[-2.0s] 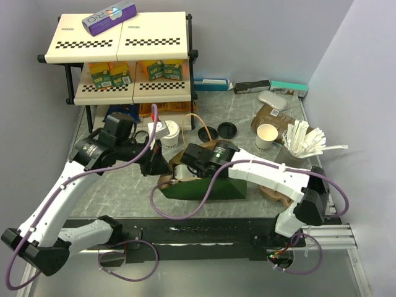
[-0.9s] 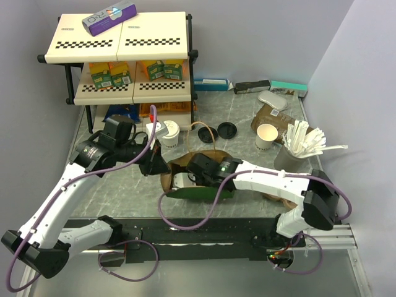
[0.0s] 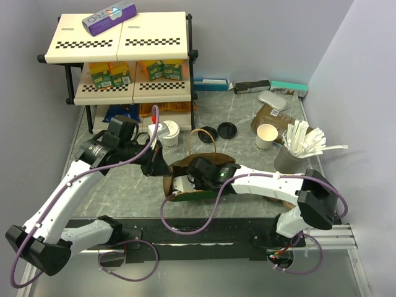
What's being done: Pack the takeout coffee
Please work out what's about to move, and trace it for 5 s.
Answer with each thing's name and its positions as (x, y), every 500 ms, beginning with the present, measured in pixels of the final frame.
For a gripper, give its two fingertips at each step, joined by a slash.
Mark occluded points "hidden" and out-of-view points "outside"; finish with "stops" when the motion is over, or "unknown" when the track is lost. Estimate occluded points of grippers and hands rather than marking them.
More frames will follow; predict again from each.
green paper bag: (200, 178) (200, 178) (200, 177) (200, 177) (200, 171) (200, 169) (200, 167) (200, 164) (198, 151) (197, 138) (192, 151)
robot's left gripper: (172, 174)/(172, 174) (173, 173)/(173, 173) (174, 167)/(174, 167) (172, 169)/(172, 169) (169, 153)/(174, 165) (176, 120)/(184, 136) (192, 115)/(196, 129) (204, 117)/(204, 117) (199, 90)/(199, 90) (196, 82)/(196, 82) (193, 91)/(196, 101)
robot's right gripper: (205, 183)/(205, 179) (204, 190)/(202, 171) (211, 190)/(209, 168) (202, 177)/(202, 176) (197, 166)/(198, 139) (210, 176)/(211, 151) (204, 177)/(204, 158) (198, 159)/(198, 159) (199, 132)/(199, 132) (197, 126)/(197, 126) (197, 147)/(198, 131)

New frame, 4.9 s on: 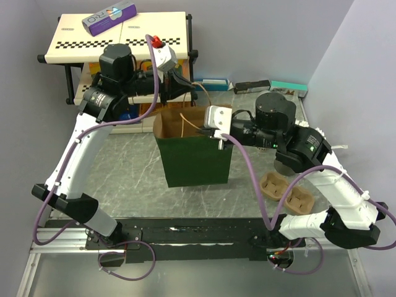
green paper bag: (194, 146) (186, 162) (186, 163) (183, 154) (182, 136) (180, 127) (182, 139) (198, 145) (209, 150) stops
robot's left gripper: (196, 88)/(196, 88) (188, 100)/(196, 120) (181, 99)/(190, 120) (190, 114)/(190, 114) (180, 73)/(180, 73) (182, 72)/(182, 72) (184, 85)/(184, 86) (169, 78)/(183, 102) (173, 104)/(186, 121) (195, 110)/(202, 122) (200, 128)/(200, 128)
robot's right gripper: (196, 129)/(196, 129) (203, 162)/(206, 131) (196, 167)/(199, 139) (178, 152)/(178, 152) (180, 105)/(180, 105) (178, 108)/(178, 108) (175, 122)/(176, 118) (198, 139)/(205, 107) (215, 136)/(223, 114) (216, 155)/(220, 134) (222, 160)/(227, 136)

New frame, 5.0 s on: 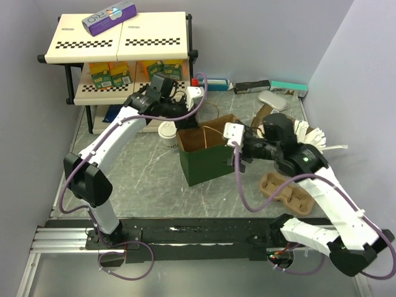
green paper bag: (209, 150) (199, 156) (190, 161) (191, 161) (176, 161) (142, 164) (123, 159) stops
white lidded coffee cup: (169, 134) (169, 134) (169, 134) (169, 134) (163, 133) (153, 130) stops
robot's left gripper: (200, 128)/(200, 128) (185, 141)/(185, 141) (181, 159)/(181, 159) (181, 161)/(181, 161) (155, 156)/(155, 156) (139, 163)/(139, 163) (105, 145)/(107, 145) (97, 138)/(109, 143) (81, 111)/(101, 116) (77, 113)/(99, 117) (77, 114)/(99, 117)
robot's right gripper: (222, 160)/(227, 136) (236, 147)/(252, 122) (237, 148)/(253, 126) (236, 147)/(252, 127) (221, 143)/(232, 121) (205, 130)/(215, 111) (204, 133)/(214, 116) (204, 136)/(212, 118) (170, 139)/(169, 117) (139, 143)/(133, 122) (140, 156)/(130, 135)

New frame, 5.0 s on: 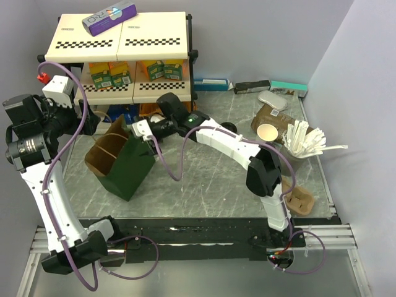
green paper bag: (121, 159) (116, 163) (116, 163) (125, 153) (162, 151) (193, 153) (215, 155) stops
robot's left gripper: (77, 114)/(99, 117) (79, 115)/(101, 118) (80, 117)/(102, 120) (81, 115)/(103, 118) (84, 106)/(105, 112) (124, 122)/(140, 133) (141, 119)/(150, 135) (149, 115)/(152, 133) (152, 117)/(153, 135) (152, 119)/(153, 137) (152, 120)/(153, 138)
robot's right gripper: (139, 156)/(130, 135) (135, 153)/(128, 130) (130, 155)/(120, 133) (138, 156)/(138, 156) (171, 157)/(171, 157) (214, 158)/(214, 158) (222, 168)/(221, 157) (226, 173)/(224, 148) (228, 173)/(227, 146) stops

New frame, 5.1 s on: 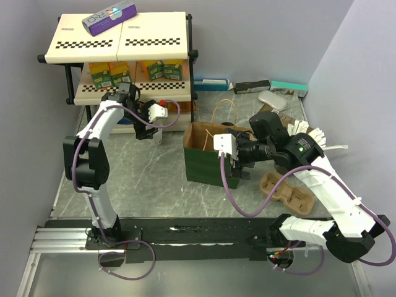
white lidded coffee cup: (153, 130) (153, 132) (153, 132) (153, 132) (153, 133) (151, 139) (150, 145) (150, 152) (151, 158) (153, 153) (151, 141)
robot's left gripper: (152, 121)/(153, 138) (152, 117)/(155, 135) (155, 116)/(158, 133) (155, 118)/(158, 134) (154, 120)/(157, 135) (152, 127)/(155, 141) (150, 133)/(154, 146) (149, 138)/(153, 151) (151, 144)/(156, 157) (150, 139)/(156, 153) (147, 131)/(154, 146)
robot's right gripper: (227, 172)/(227, 146) (227, 172)/(227, 146) (228, 172)/(227, 146) (228, 172)/(227, 146) (228, 172)/(227, 147) (228, 172)/(227, 147) (227, 172)/(226, 146) (225, 164)/(225, 138) (227, 129)/(235, 104) (229, 123)/(235, 103) (231, 131)/(233, 117)

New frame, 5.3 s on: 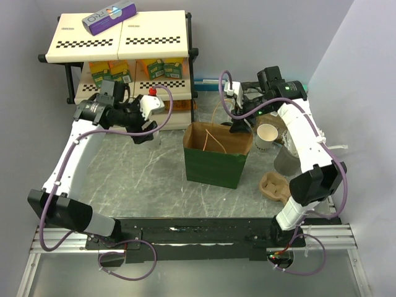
green paper bag: (217, 155) (214, 149) (206, 157) (206, 155) (207, 153) (210, 145) (212, 145) (214, 149) (214, 152) (211, 153) (214, 158)
white lidded coffee cup: (150, 135) (156, 122) (170, 123) (177, 131) (190, 133) (198, 138) (202, 145) (203, 150) (203, 152) (204, 157) (206, 163)
brown pulp cup carrier: hidden (214, 158) (211, 163) (210, 163) (211, 161) (216, 150) (217, 149) (217, 153) (217, 157) (217, 158) (218, 161)
robot's left gripper: (146, 121)/(154, 138) (147, 106)/(156, 125) (163, 113)/(171, 135) (165, 118)/(174, 140) (183, 120)/(189, 140) (191, 123)/(195, 142) (197, 133)/(199, 152) (200, 137)/(203, 158) (205, 140)/(206, 161) (204, 147)/(206, 167) (204, 157)/(206, 176)
robot's right gripper: (230, 131)/(232, 122) (227, 128)/(227, 128) (216, 141)/(216, 141) (218, 136)/(218, 136) (219, 135)/(219, 135) (222, 129)/(222, 129) (223, 126)/(223, 126) (228, 133)/(228, 133) (225, 140)/(225, 140) (224, 138)/(224, 138) (226, 149)/(226, 149)

